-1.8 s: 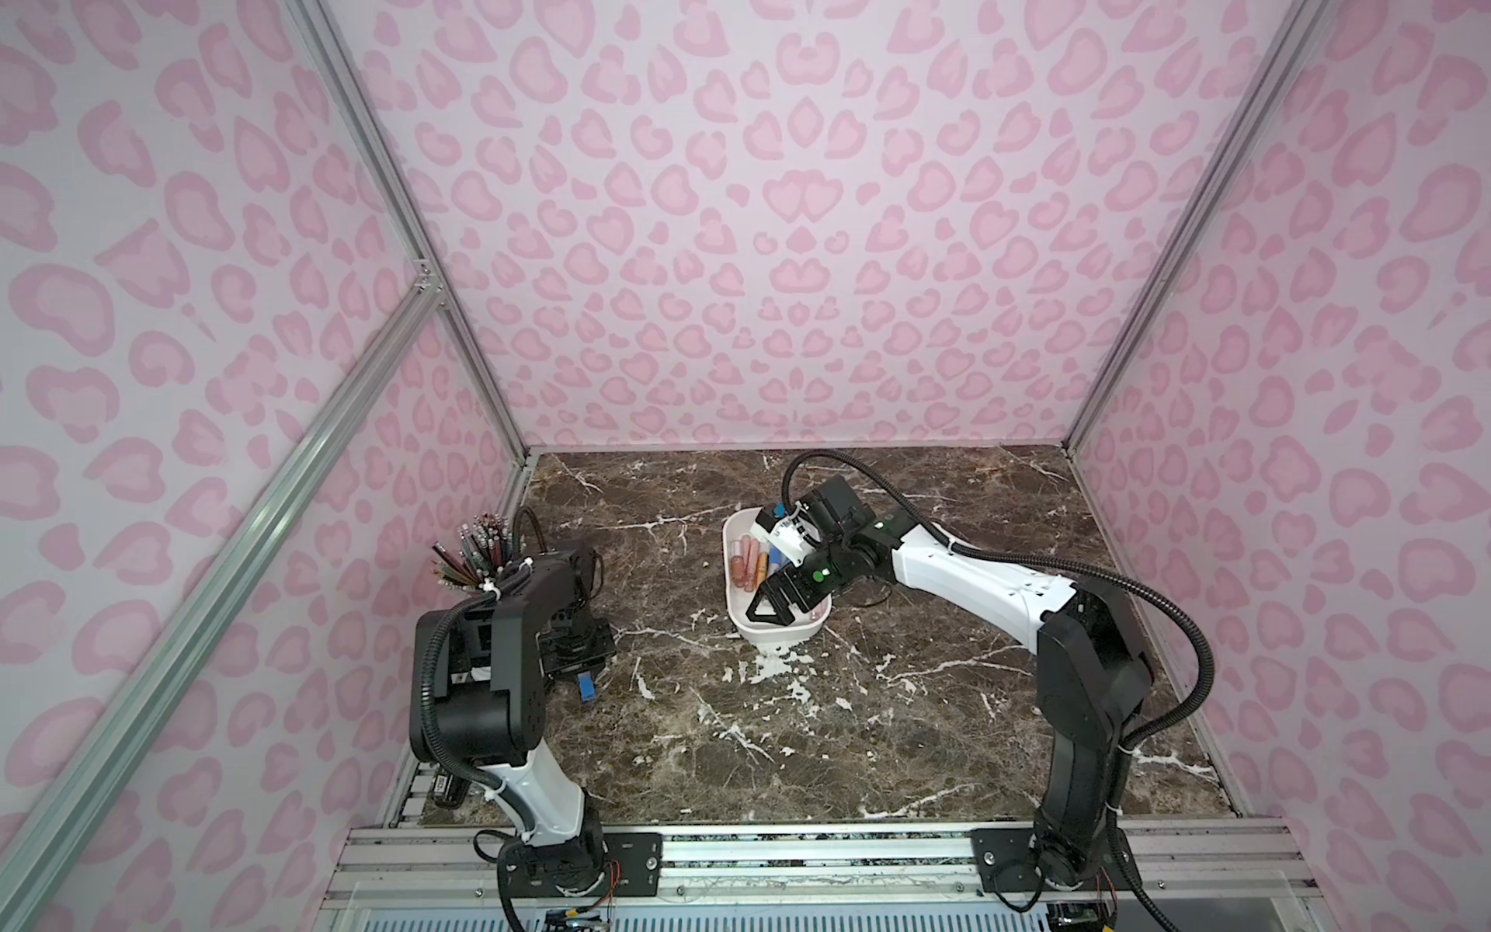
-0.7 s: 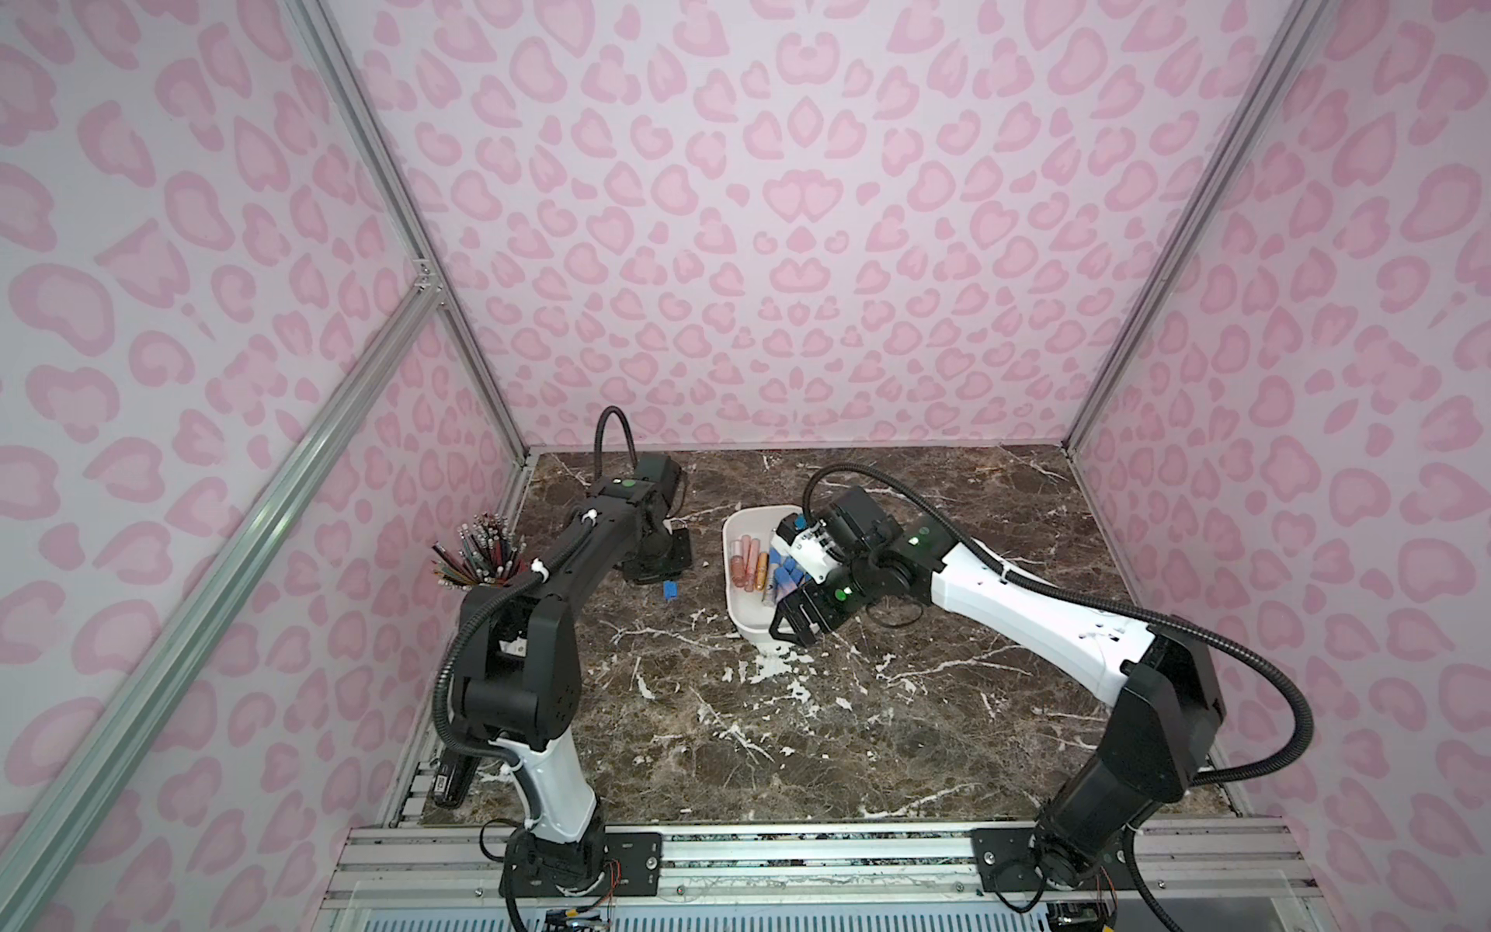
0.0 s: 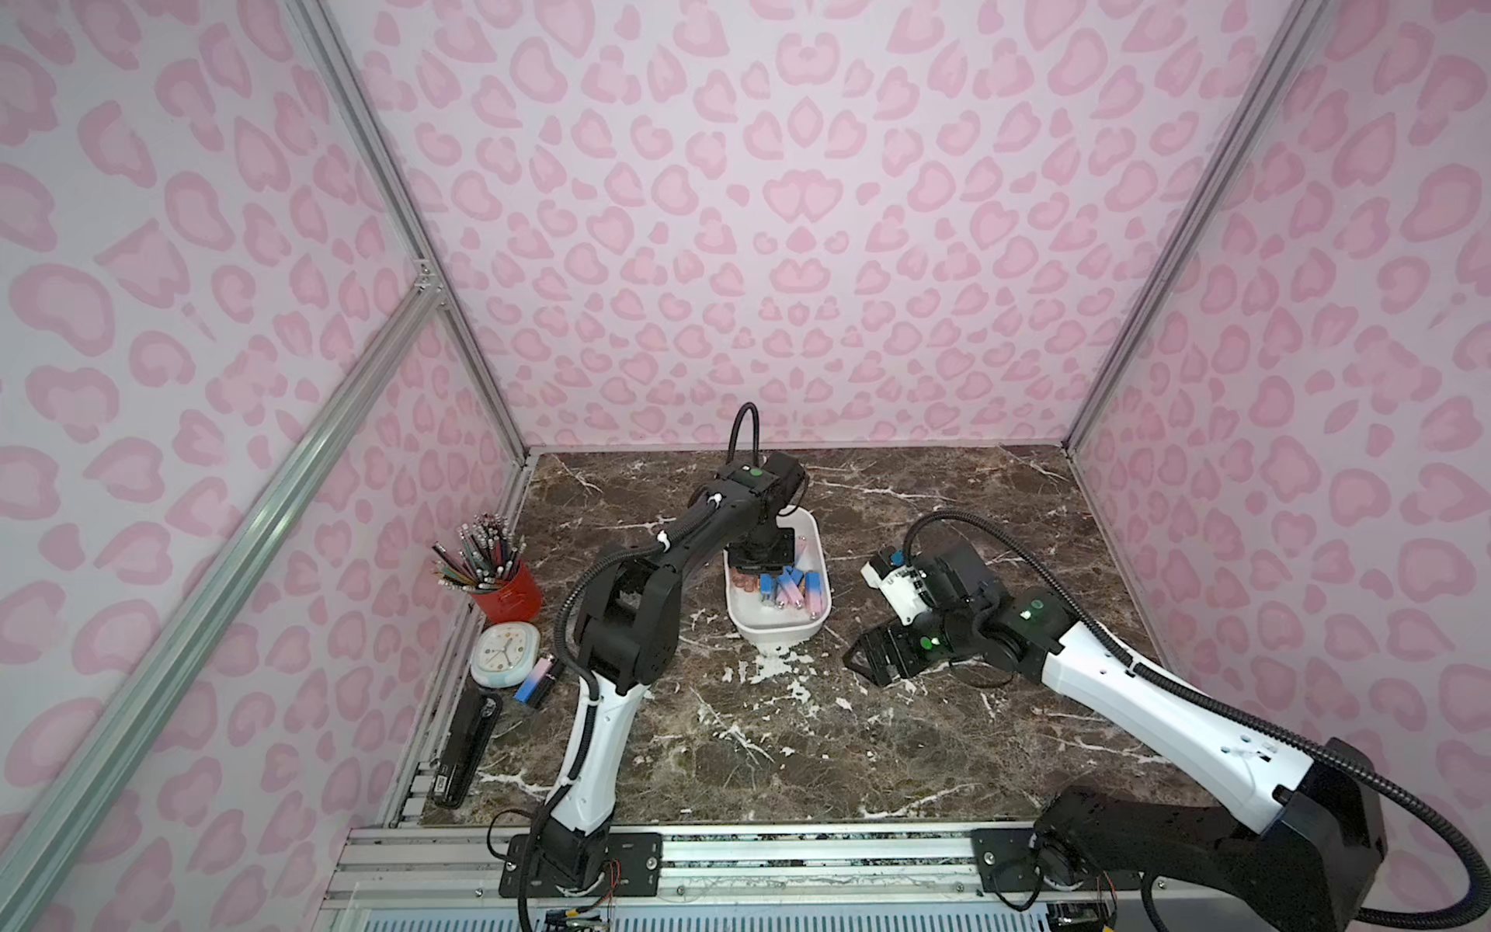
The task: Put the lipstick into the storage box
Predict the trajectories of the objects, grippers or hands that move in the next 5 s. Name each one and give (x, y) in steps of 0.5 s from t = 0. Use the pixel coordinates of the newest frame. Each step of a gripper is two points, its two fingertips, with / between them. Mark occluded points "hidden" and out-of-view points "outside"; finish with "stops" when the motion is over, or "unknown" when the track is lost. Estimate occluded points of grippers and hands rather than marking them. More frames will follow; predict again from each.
pink and blue lipstick: (767, 582) (753, 596) (755, 610) stops
black lipstick: hidden hidden hidden hidden hidden hidden hidden (659, 749) (672, 767) (684, 784) hidden
robot's left gripper: (763, 574)/(773, 574) (760, 570)/(786, 570) (626, 632)/(660, 627) (567, 659)/(604, 647) (549, 669)/(586, 657) (554, 675)/(589, 663) (575, 675)/(607, 663) (585, 633)/(615, 620) (528, 595)/(561, 574) (519, 617)/(553, 594) (510, 603)/(545, 579)
robot's right gripper: (845, 661)/(890, 637) (856, 659)/(901, 635) (825, 645)/(866, 621) (780, 632)/(818, 607) (779, 615)/(815, 594) (785, 616)/(820, 594) (792, 624)/(828, 602) (772, 727)/(806, 688) (729, 778)/(761, 720) (719, 768)/(755, 710) (711, 826)/(739, 756)

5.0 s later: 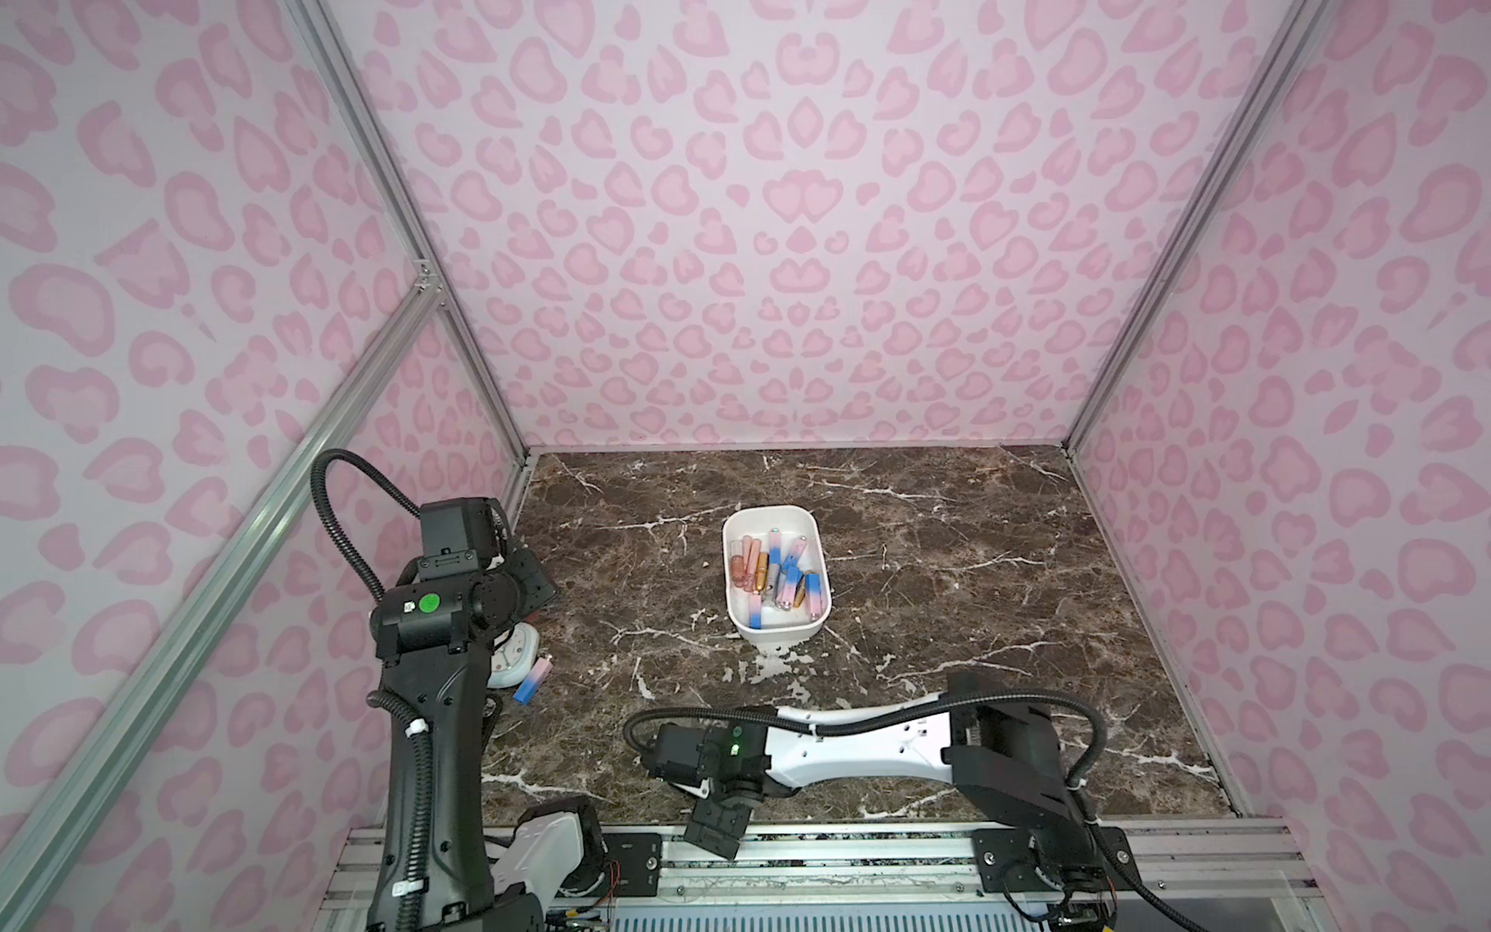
robot's left gripper: (508, 601)/(543, 577) (505, 610)/(541, 585) (504, 612)/(540, 588) (506, 610)/(542, 586) (521, 593)/(555, 570) (546, 623)/(577, 600) (548, 662)/(580, 638) (544, 672)/(579, 647) (535, 670)/(571, 649) stops
robot's right gripper: (710, 833)/(736, 762) (704, 812)/(725, 760) (708, 793)/(718, 770) (716, 779)/(723, 765) (751, 669)/(761, 658) (776, 587)/(787, 579) (783, 575)/(806, 558) (811, 609)/(843, 588) (812, 595)/(843, 576) (790, 556)/(822, 538) (782, 565)/(816, 545)

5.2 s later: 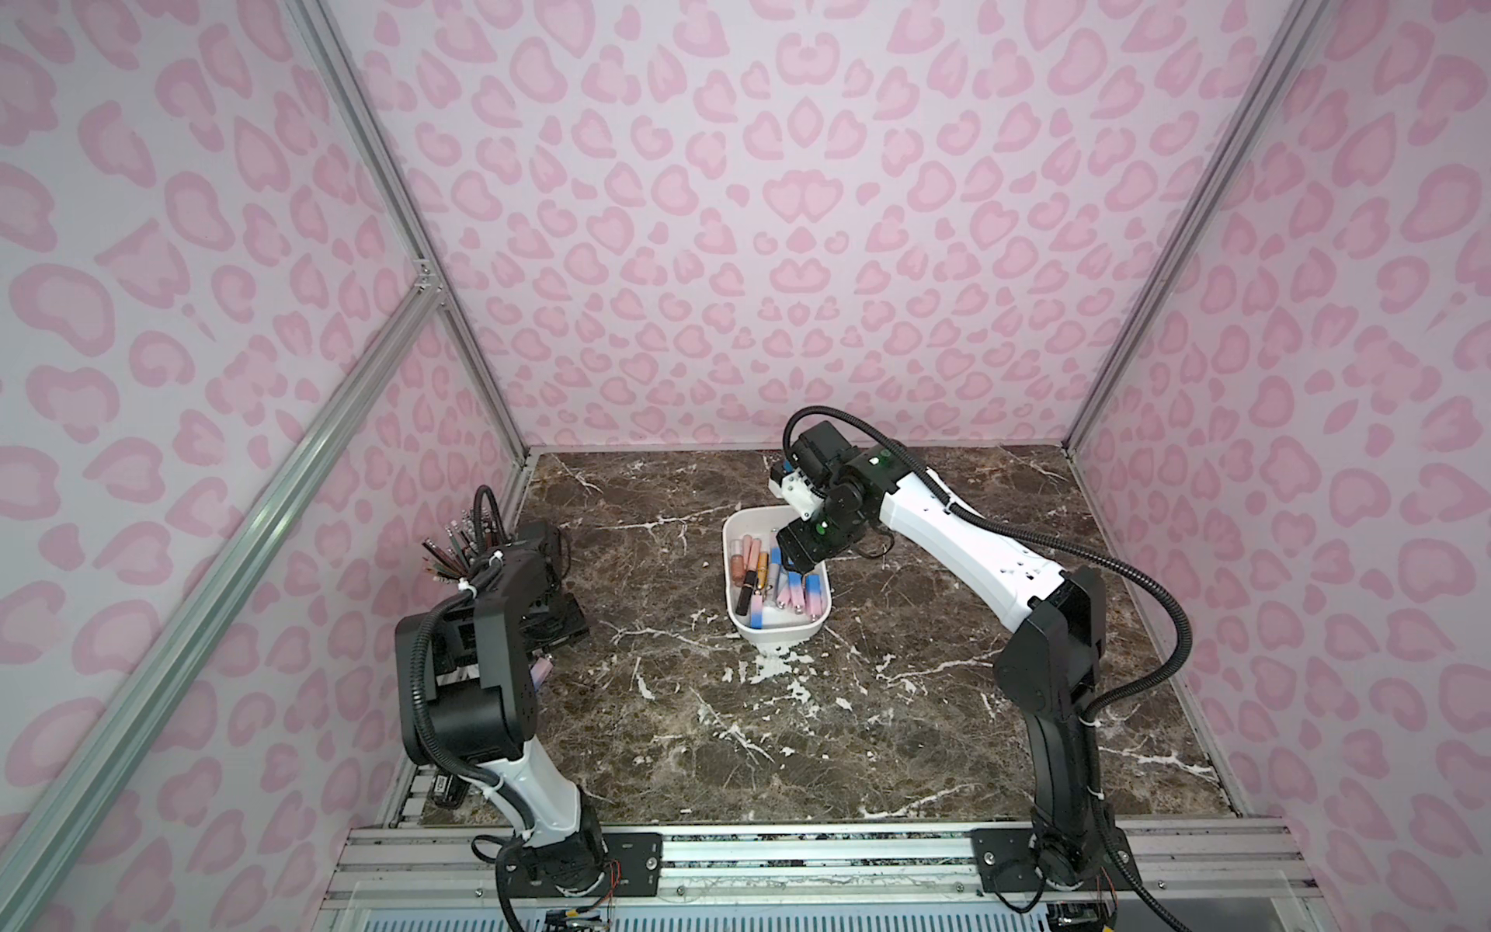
robot's left gripper: (535, 661)/(570, 645) (545, 680)/(580, 663) (556, 667)/(593, 651) (547, 672)/(583, 649) (554, 707)/(583, 675) (550, 708)/(572, 672) (552, 713)/(570, 677) (555, 716)/(569, 683) (550, 723)/(559, 700) (556, 717)/(561, 706) (621, 644)/(628, 635)
robot's right gripper: (786, 566)/(820, 546) (792, 573)/(826, 552) (807, 592)/(841, 571) (824, 613)/(860, 594) (849, 604)/(886, 591) (860, 600)/(896, 588) (858, 591)/(893, 580) (857, 588)/(891, 576) (855, 590)/(889, 578) stops

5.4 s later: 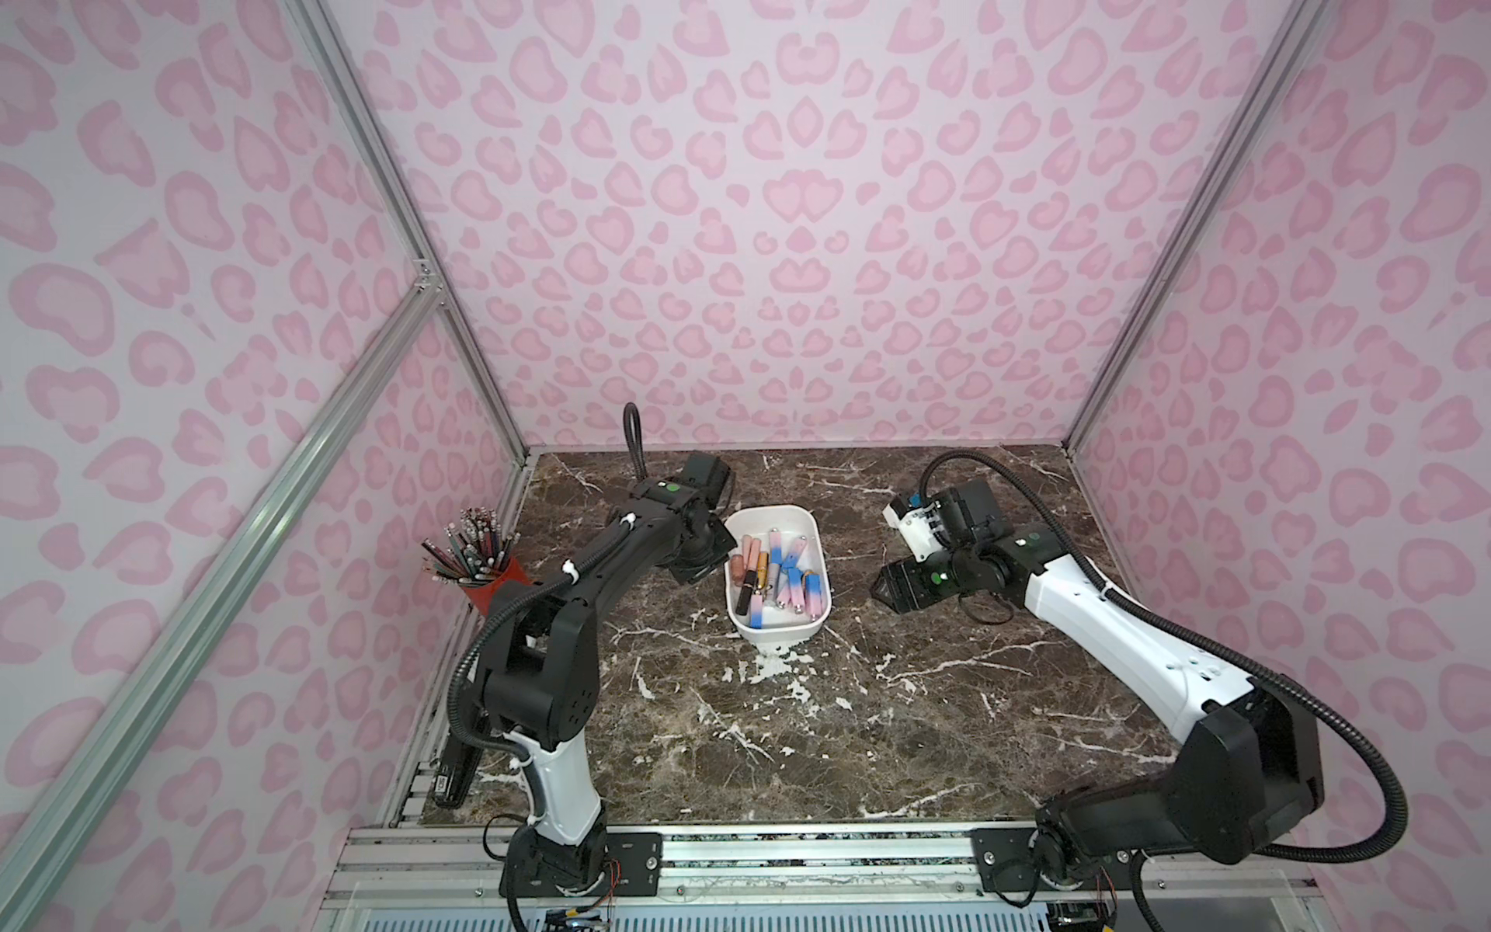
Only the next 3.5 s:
robot's left gripper: (706, 570)/(714, 563) (767, 572)/(776, 568) (767, 557)/(807, 539) (579, 567)/(625, 539) (539, 600)/(594, 575) (533, 597)/(588, 574) (542, 588)/(597, 568) (566, 578)/(623, 568)
robot's right gripper: (871, 593)/(908, 579) (897, 597)/(938, 584) (907, 608)/(952, 593) (890, 582)/(946, 570) (917, 561)/(977, 554) (945, 565)/(1002, 560) (962, 568)/(1019, 565) (971, 572)/(1028, 572)

